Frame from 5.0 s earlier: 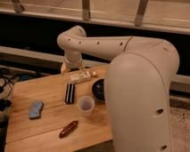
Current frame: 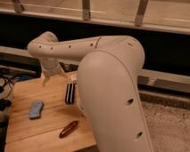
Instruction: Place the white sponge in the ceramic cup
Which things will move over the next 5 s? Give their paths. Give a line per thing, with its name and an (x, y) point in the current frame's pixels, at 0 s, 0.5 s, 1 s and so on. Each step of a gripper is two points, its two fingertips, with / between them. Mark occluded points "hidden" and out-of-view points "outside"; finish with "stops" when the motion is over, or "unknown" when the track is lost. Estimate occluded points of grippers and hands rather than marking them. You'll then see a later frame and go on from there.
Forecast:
robot's right gripper: (44, 87)/(65, 79) (42, 89)/(63, 80) (41, 90)/(62, 81) (40, 92)/(61, 83) (39, 94)/(60, 85) (35, 94)/(56, 84) (26, 94)/(46, 84) (31, 97)/(51, 87) (28, 99)/(48, 90) (29, 102)/(49, 92) (29, 102)/(49, 93)

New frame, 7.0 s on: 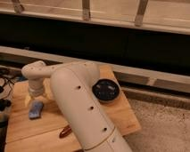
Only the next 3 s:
pale blue sponge: (36, 110) (35, 111) (35, 112) (34, 113) (33, 114) (33, 114) (32, 115)
robot's right gripper: (26, 110)/(45, 101) (23, 112)/(42, 103) (23, 113)/(42, 104) (26, 112)/(40, 105) (32, 110)/(35, 109) (33, 109)/(35, 108) (34, 109)/(36, 108)

